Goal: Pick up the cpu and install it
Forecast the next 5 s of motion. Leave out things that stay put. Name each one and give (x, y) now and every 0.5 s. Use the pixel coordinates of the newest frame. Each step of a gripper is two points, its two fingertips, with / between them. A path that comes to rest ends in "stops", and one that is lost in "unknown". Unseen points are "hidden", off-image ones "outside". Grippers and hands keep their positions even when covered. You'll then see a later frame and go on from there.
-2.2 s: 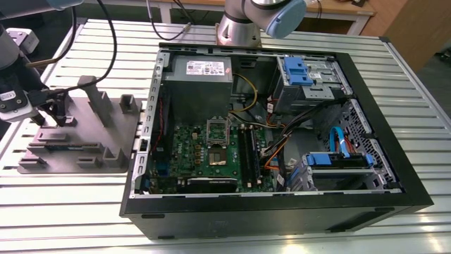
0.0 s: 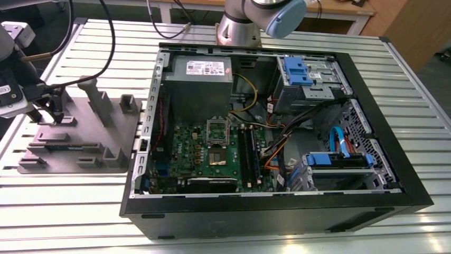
thin square CPU chip: (46, 123) (45, 122) (44, 121) (43, 119) (42, 118) (41, 118) (41, 117) (40, 116) stops
gripper: (62, 125)/(44, 125) (62, 125)/(44, 125) (62, 125)/(44, 125) (62, 125)/(43, 125) (58, 120)/(39, 120) (58, 120)/(39, 120) stops

